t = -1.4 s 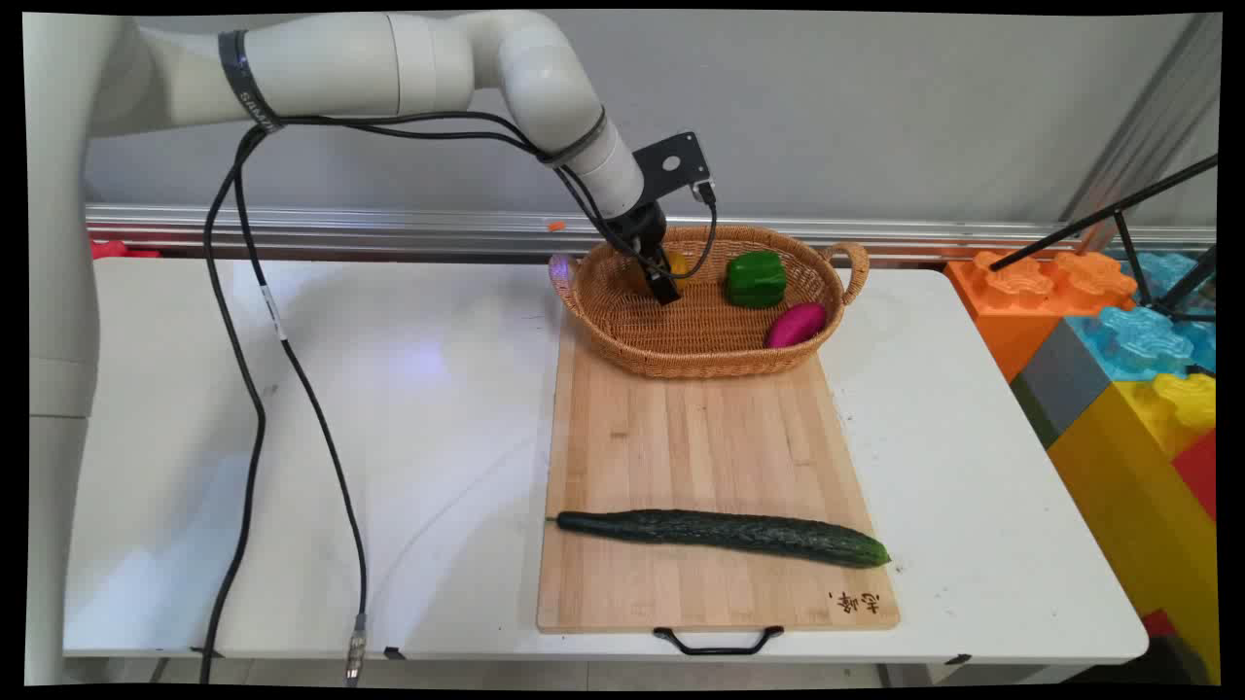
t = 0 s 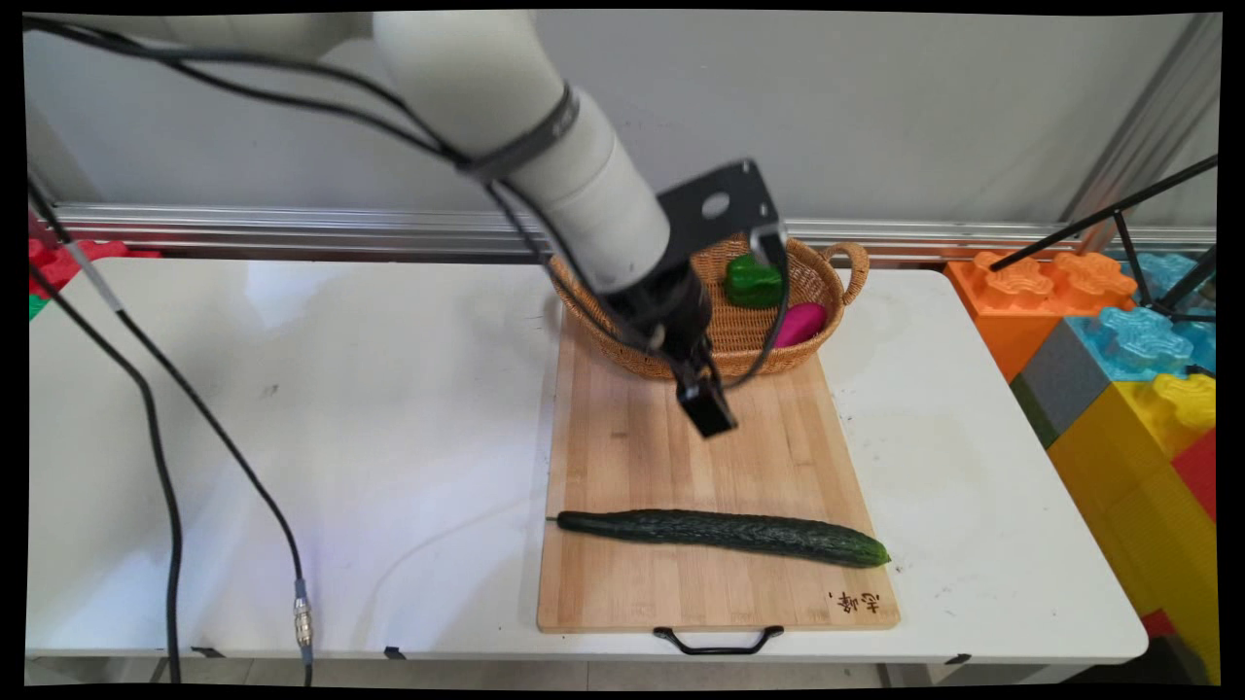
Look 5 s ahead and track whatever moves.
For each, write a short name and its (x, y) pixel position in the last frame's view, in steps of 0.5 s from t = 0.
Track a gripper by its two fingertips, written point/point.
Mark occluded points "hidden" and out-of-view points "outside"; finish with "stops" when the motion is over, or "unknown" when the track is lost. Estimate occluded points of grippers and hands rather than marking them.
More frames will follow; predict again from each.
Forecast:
green cucumber: (726, 533) (726, 533) (726, 533) (726, 533) (726, 532) (732, 518) (755, 468) (771, 380) (787, 292) (775, 258) (753, 250)
robot gripper: (720, 432)/(706, 383) (722, 500)/(711, 452) (729, 552)/(719, 503) (733, 566)/(725, 513) (733, 564)/(728, 520) (737, 547)/(733, 514) (755, 493)/(751, 464) (775, 399)/(767, 373) (794, 305)/(784, 283) (782, 269)/(771, 249) (760, 261)/(749, 241)

